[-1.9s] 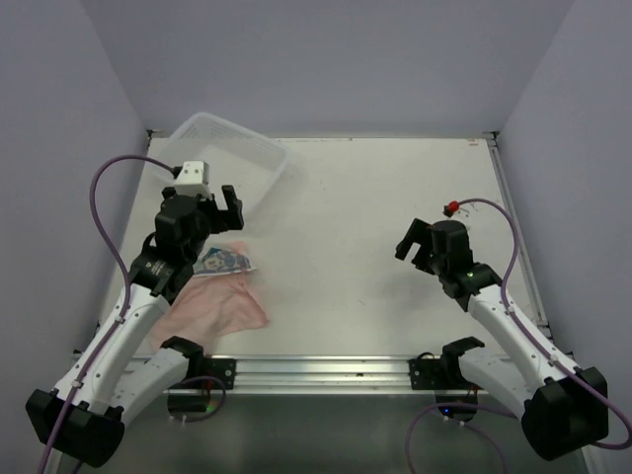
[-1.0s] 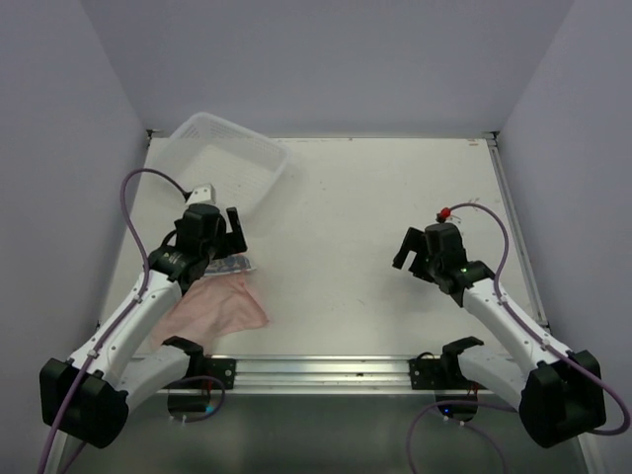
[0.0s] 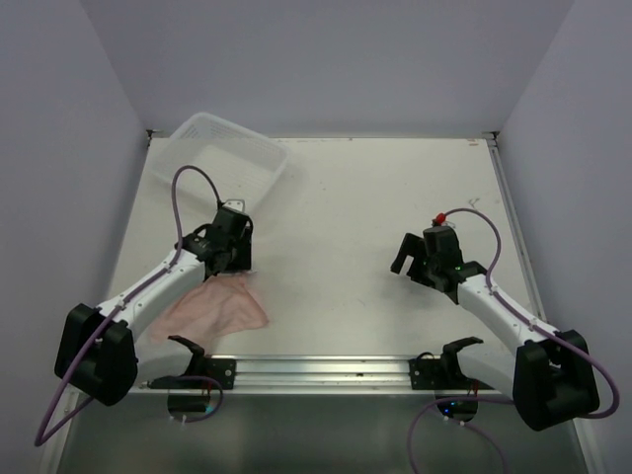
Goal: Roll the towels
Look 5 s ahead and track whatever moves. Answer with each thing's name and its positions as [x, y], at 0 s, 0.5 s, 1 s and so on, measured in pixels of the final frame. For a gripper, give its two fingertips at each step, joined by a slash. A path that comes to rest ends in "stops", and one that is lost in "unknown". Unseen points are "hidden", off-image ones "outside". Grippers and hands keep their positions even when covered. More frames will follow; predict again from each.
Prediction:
printed RABBIT towel: [202, 271] [202, 271] [195, 259] [175, 241] [162, 216] [180, 155] [260, 159] [380, 196] [398, 217] [358, 235] [344, 240]
robot's left gripper: [224, 260]/[244, 261] [227, 261]/[227, 261] [207, 226]/[207, 226] [149, 177]/[149, 177] [115, 133]/[115, 133] [142, 66]/[142, 66] [267, 75]/[267, 75] [376, 127]/[376, 127] [407, 161]/[407, 161] [307, 191]/[308, 191] [274, 217]/[291, 213]
robot's right gripper: [393, 266]/[422, 278] [394, 266]/[423, 278] [394, 265]/[423, 277] [393, 264]/[422, 275] [392, 264]/[421, 274] [393, 263]/[422, 272] [406, 241]/[436, 252] [438, 229]/[467, 251] [449, 225]/[478, 249] [424, 240]/[453, 260] [416, 252]/[438, 266]

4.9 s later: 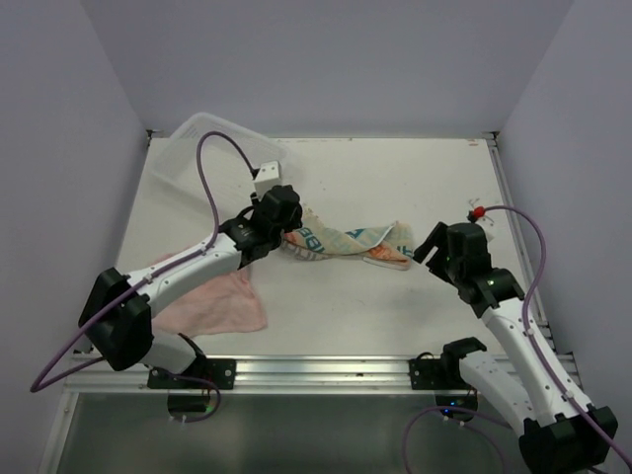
printed RABBIT towel: [346, 240] [336, 241] [336, 241] [333, 241] [331, 241] [328, 240] [329, 240] [330, 239] [332, 239] [345, 240] [355, 241]
robot's left gripper: [279, 214]/[295, 211] [271, 225]/[289, 223] [270, 233]/[289, 233] [252, 218]/[284, 222] [237, 218]/[271, 224] [236, 217]/[270, 224] [237, 218]/[271, 225] [237, 218]/[271, 225] [238, 218]/[272, 225] [244, 222]/[277, 231] [262, 274]/[289, 274]
robot's right gripper: [417, 251]/[441, 266] [410, 265]/[423, 274] [392, 268]/[403, 276] [377, 268]/[387, 275] [363, 257]/[375, 264] [362, 253]/[374, 259] [369, 256]/[372, 257] [397, 266]/[398, 266] [401, 257]/[402, 257] [429, 253]/[431, 254] [433, 250]/[436, 251]

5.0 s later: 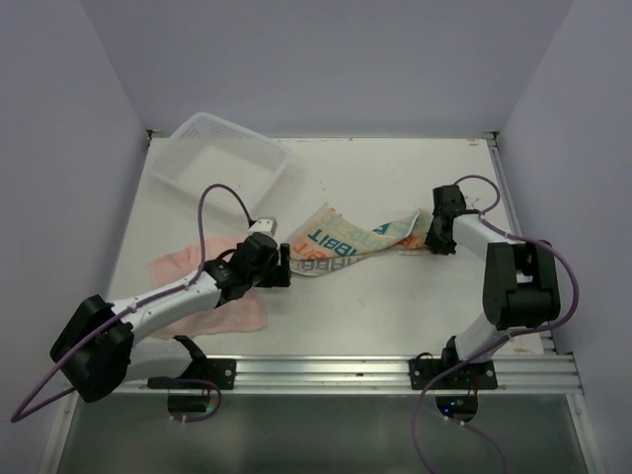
printed RABBIT towel: [355, 241] [355, 241] [352, 240] [349, 239] [346, 238] [344, 237] [341, 236] [339, 238] [344, 224] [347, 219] [341, 242]
robot's left gripper: [262, 271]/[289, 273] [266, 269]/[287, 262] [273, 264]/[285, 259] [280, 257]/[280, 257] [278, 241]/[278, 241] [288, 231]/[288, 231] [286, 233]/[286, 233] [281, 233]/[281, 233] [257, 208]/[257, 208] [260, 210]/[260, 210] [250, 256]/[250, 256]
robot's right gripper: [434, 250]/[436, 251] [429, 254]/[432, 255] [429, 254]/[431, 255] [427, 253]/[433, 256] [410, 263]/[417, 266] [387, 253]/[395, 255] [379, 249]/[389, 250] [382, 248]/[385, 248] [403, 247]/[405, 247] [420, 220]/[421, 220] [412, 255]/[429, 256]

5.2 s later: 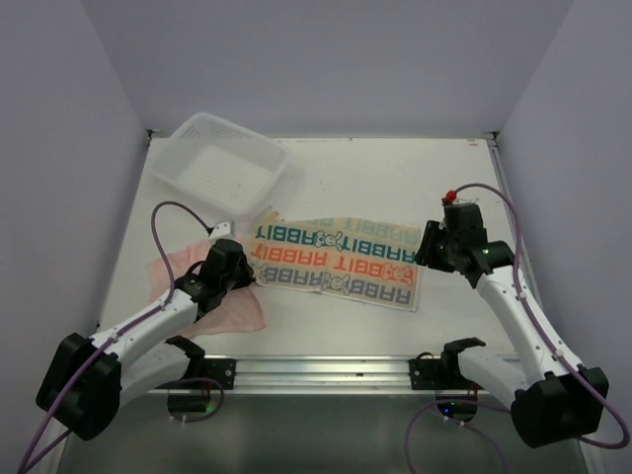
printed RABBIT towel: [336, 261] [336, 261] [336, 261] [336, 262] [337, 263] [339, 264] [351, 258] [361, 235] [361, 176] [354, 233] [361, 244]
robot's left gripper: [251, 269]/[251, 269] [255, 266]/[255, 266] [255, 264]/[255, 264] [255, 264]/[255, 264] [255, 263]/[255, 263] [255, 260]/[255, 260] [263, 260]/[263, 260] [278, 223]/[278, 223] [268, 158]/[268, 158] [272, 263]/[272, 263] [274, 271]/[274, 271]
robot's right gripper: [416, 258]/[428, 261] [417, 301]/[426, 307] [413, 300]/[421, 307] [408, 299]/[413, 303] [406, 299]/[413, 303] [416, 307]/[416, 307] [442, 289]/[442, 289] [446, 230]/[446, 230] [465, 162]/[465, 162] [449, 244]/[449, 244] [455, 262]/[455, 262]

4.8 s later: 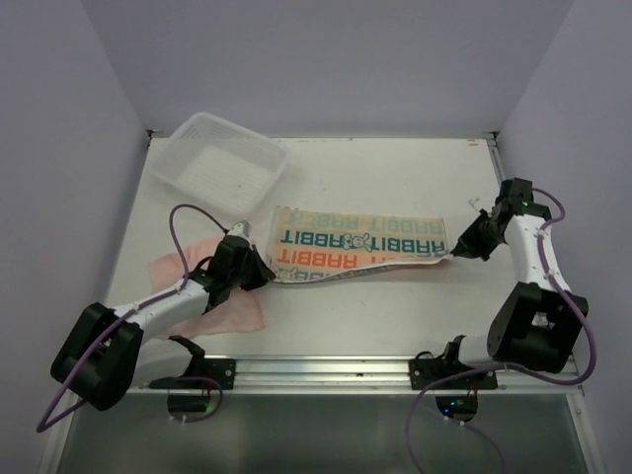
printed RABBIT towel: [358, 244] [364, 244] [367, 239] [368, 230] [370, 225] stops
robot's left gripper: [273, 275]/[273, 275] [280, 251]/[280, 251] [282, 240]/[282, 240] [280, 231]/[280, 231] [279, 223]/[280, 223] [281, 219]/[283, 218] [282, 216]/[283, 216] [282, 215]/[284, 213] [281, 215]/[287, 212] [274, 213]/[293, 205] [270, 213]/[296, 202]
robot's right gripper: [454, 253]/[454, 253] [457, 266]/[457, 266] [458, 262]/[458, 262] [462, 243]/[462, 243] [461, 231]/[461, 231] [459, 224]/[459, 224] [458, 217]/[458, 217] [457, 216]/[457, 216] [453, 213]/[453, 214] [453, 204]/[457, 212] [454, 203]/[460, 214]

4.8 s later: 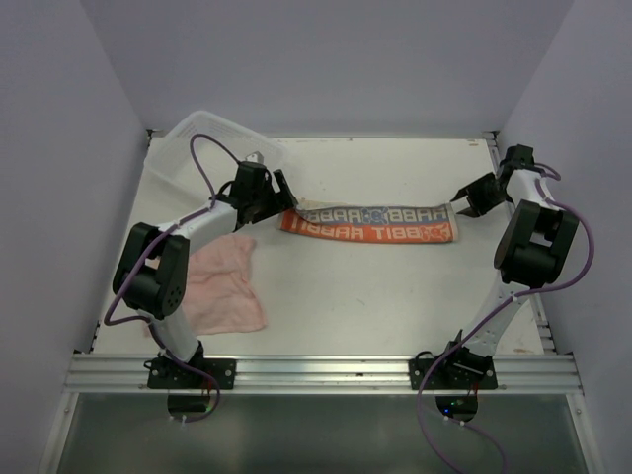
robot's left gripper: [271, 212]/[296, 202] [270, 209]/[297, 199] [271, 208]/[297, 200] [274, 218]/[295, 213] [277, 221]/[290, 218] [283, 220]/[283, 220] [276, 227]/[276, 227] [273, 232]/[273, 232] [263, 235]/[280, 231] [261, 218]/[287, 213] [263, 191]/[292, 191]
robot's right gripper: [453, 202]/[459, 213] [455, 201]/[462, 214] [460, 198]/[468, 210] [459, 214]/[465, 221] [443, 207]/[444, 208] [433, 213]/[433, 213] [436, 214]/[436, 214] [436, 214]/[436, 214] [429, 204]/[433, 207] [460, 202]/[466, 208] [459, 215]/[470, 224]

